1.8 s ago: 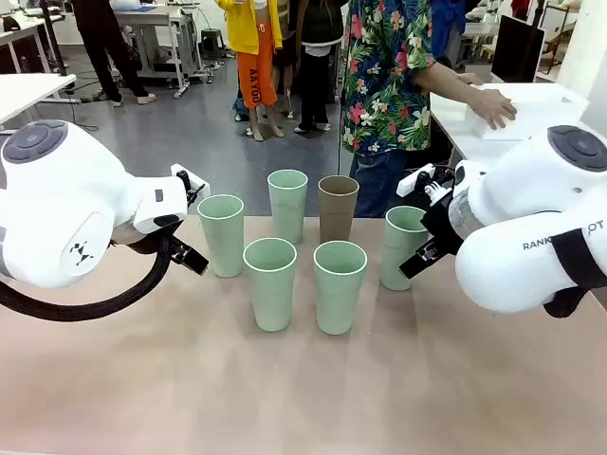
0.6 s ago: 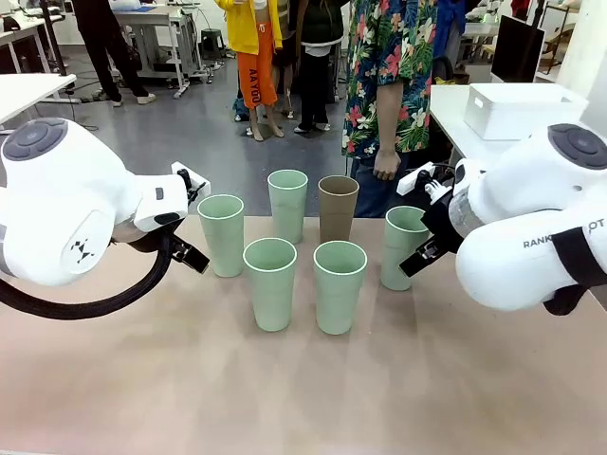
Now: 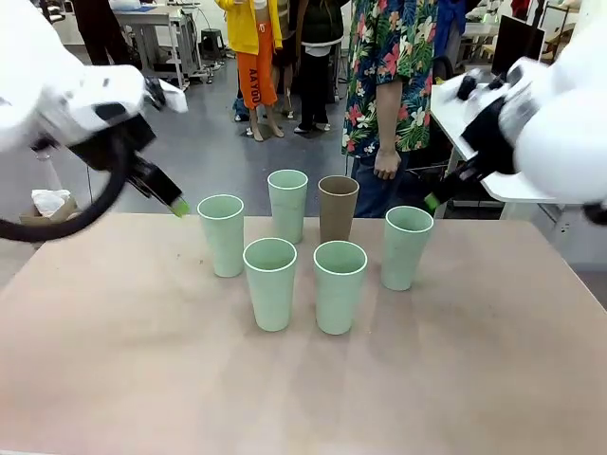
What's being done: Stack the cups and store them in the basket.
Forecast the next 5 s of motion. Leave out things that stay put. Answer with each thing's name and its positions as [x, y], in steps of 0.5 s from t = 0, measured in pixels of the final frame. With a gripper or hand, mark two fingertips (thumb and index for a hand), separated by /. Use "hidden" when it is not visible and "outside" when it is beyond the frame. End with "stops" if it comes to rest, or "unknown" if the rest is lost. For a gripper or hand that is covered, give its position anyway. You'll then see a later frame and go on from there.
hand on the left: [398, 170]/[393, 178] [400, 169]/[394, 178] [401, 169]/[396, 177] [401, 169]/[396, 177] [401, 169]/[396, 177] [401, 168]/[396, 176] [395, 165]/[391, 174] [369, 166]/[363, 172] [328, 184]/[321, 186] [289, 200]/[283, 204] [267, 205]/[261, 211]
robot's left gripper: [187, 216]/[158, 198] [95, 162]/[94, 144] [49, 158]/[65, 139] [47, 155]/[66, 140] [55, 158]/[73, 142] stops
robot's right gripper: [462, 186]/[427, 206] [549, 136]/[529, 155] [581, 150]/[579, 169] [594, 154]/[594, 171] [595, 159]/[594, 175] stops

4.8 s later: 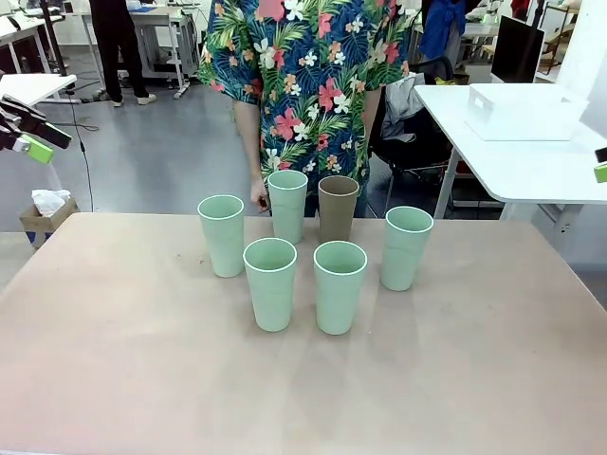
robot's left gripper: [52, 158]/[71, 143] [52, 158]/[71, 143] [52, 158]/[71, 143] [52, 158]/[71, 143] [52, 158]/[71, 143] [74, 164]/[92, 151] [90, 175]/[111, 159] [124, 209]/[140, 187] [124, 208]/[139, 186] [142, 219]/[157, 198] [163, 233]/[176, 211]
robot's right gripper: [596, 159]/[595, 175] [596, 159]/[595, 175] [596, 159]/[595, 175] [597, 159]/[595, 175] [597, 159]/[595, 175] [551, 165]/[556, 179] [503, 188]/[518, 206] [482, 218]/[501, 241] [482, 219]/[501, 242] [471, 228]/[488, 251] [447, 227]/[457, 247]

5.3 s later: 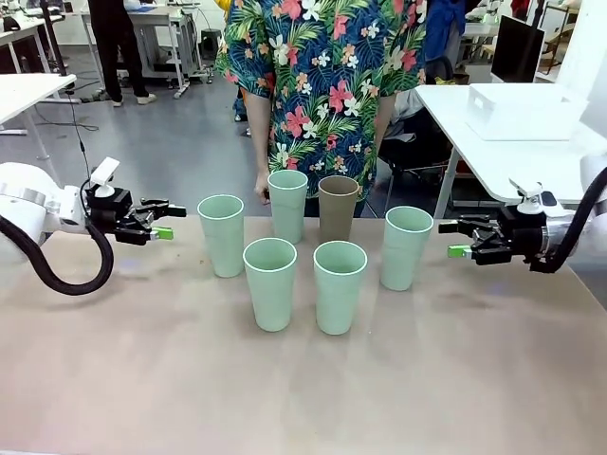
robot's left gripper: [173, 235]/[186, 213] [186, 234]/[197, 212] [194, 236]/[205, 215] [199, 236]/[209, 215] [205, 239]/[215, 218] [211, 244]/[221, 222] [215, 246]/[224, 224] [217, 248]/[226, 226] [220, 249]/[230, 227] [230, 255]/[240, 234] [236, 256]/[246, 233]
robot's right gripper: [438, 231]/[447, 250] [428, 236]/[437, 256] [426, 236]/[435, 256] [425, 234]/[434, 254] [421, 237]/[431, 258] [418, 237]/[426, 258] [410, 240]/[416, 260] [407, 242]/[412, 262] [401, 243]/[406, 262] [394, 244]/[397, 263] [388, 246]/[390, 265]

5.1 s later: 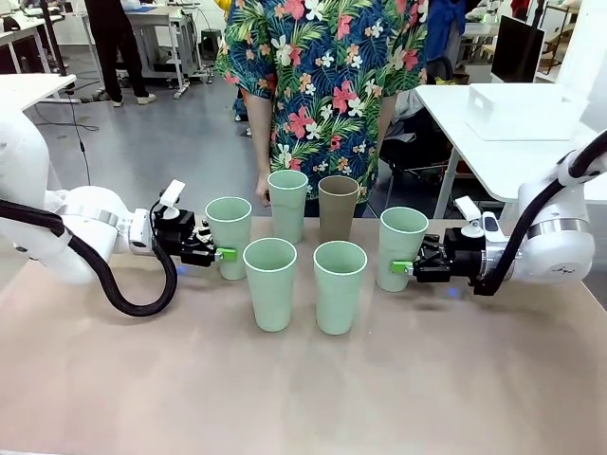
green cup: [230, 237] [234, 237] [234, 236] [234, 237] [234, 238] [231, 230] [212, 215] [183, 215] [168, 218] [162, 218] [162, 220]
green cup: [400, 248] [400, 248] [400, 248] [399, 249] [398, 250] [402, 240] [423, 218] [455, 211] [471, 219] [472, 228] [472, 230]
robot's left gripper: [238, 256]/[247, 233] [240, 256]/[250, 233] [243, 251]/[251, 232] [249, 246]/[253, 237] [242, 252]/[251, 232] [242, 252]/[251, 231] [224, 223]/[236, 199] [187, 237]/[204, 211] [177, 238]/[194, 212] [170, 237]/[187, 211] [170, 239]/[187, 213]
robot's right gripper: [388, 246]/[390, 265] [387, 247]/[390, 266] [385, 246]/[388, 263] [380, 249]/[382, 259] [383, 247]/[388, 265] [383, 246]/[388, 263] [404, 208]/[408, 229] [438, 207]/[442, 231] [450, 214]/[454, 238] [452, 226]/[454, 250] [452, 228]/[454, 252]

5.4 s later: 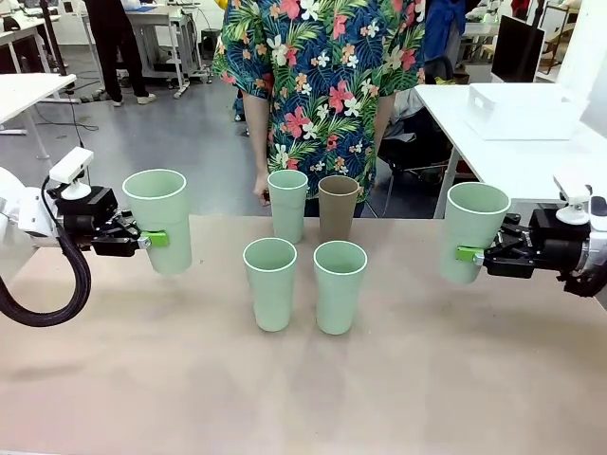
green cup: [287, 206] [287, 206] [287, 206] [288, 206] [275, 162] [192, 72] [153, 117] [153, 177] [155, 189] stops
brown cup: [337, 211] [337, 211] [337, 211] [337, 211] [374, 154] [470, 118] [494, 150] [484, 193] [481, 203] stops
green cup: [271, 283] [271, 283] [271, 283] [271, 283] [271, 283] [271, 283] [271, 283] [271, 283] [271, 263] [270, 238] [269, 214]
green cup: [339, 286] [339, 286] [339, 286] [339, 286] [339, 286] [339, 286] [339, 286] [339, 286] [342, 271] [345, 252] [349, 233]
hand on the left: [268, 200]/[263, 206] [269, 179]/[254, 199] [275, 164]/[251, 194] [296, 169]/[272, 197] [277, 121]/[255, 148] [220, 35]/[156, 42] [190, 81]/[112, 80] [187, 144]/[112, 149] [214, 156]/[145, 169] [246, 156]/[186, 176] [279, 156]/[227, 183]
hand on the right: outside outside [379, 181]/[386, 193] [341, 175]/[355, 189] [366, 108]/[395, 129] [438, 79]/[511, 82] [458, 115]/[542, 117] [451, 159]/[531, 170] [421, 170]/[488, 186] [386, 175]/[438, 194] [350, 179]/[388, 202]

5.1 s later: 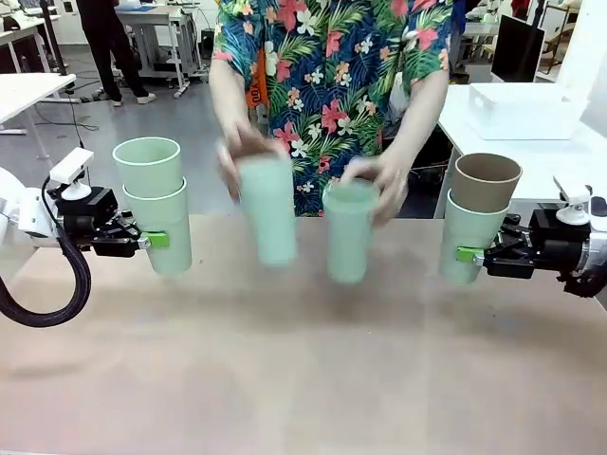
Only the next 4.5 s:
green cup: [269, 209] [213, 169] [157, 129] [138, 126] [144, 148] [149, 166] stops
green cup: [350, 229] [410, 197] [470, 165] [492, 160] [488, 172] [486, 182] stops
hand on the left: [285, 156]/[235, 185] [237, 123]/[172, 135] [189, 89]/[109, 86] [192, 105]/[125, 100] [229, 155]/[195, 155] [261, 194]/[253, 199] [270, 195]/[263, 200] stops
hand on the right: [343, 180]/[377, 204] [395, 152]/[449, 169] [446, 125]/[520, 135] [446, 134]/[508, 141] [412, 167]/[442, 174] [382, 193]/[386, 200] [372, 188]/[375, 194] [368, 186]/[370, 192] [366, 186]/[369, 192] [367, 192]/[370, 198]

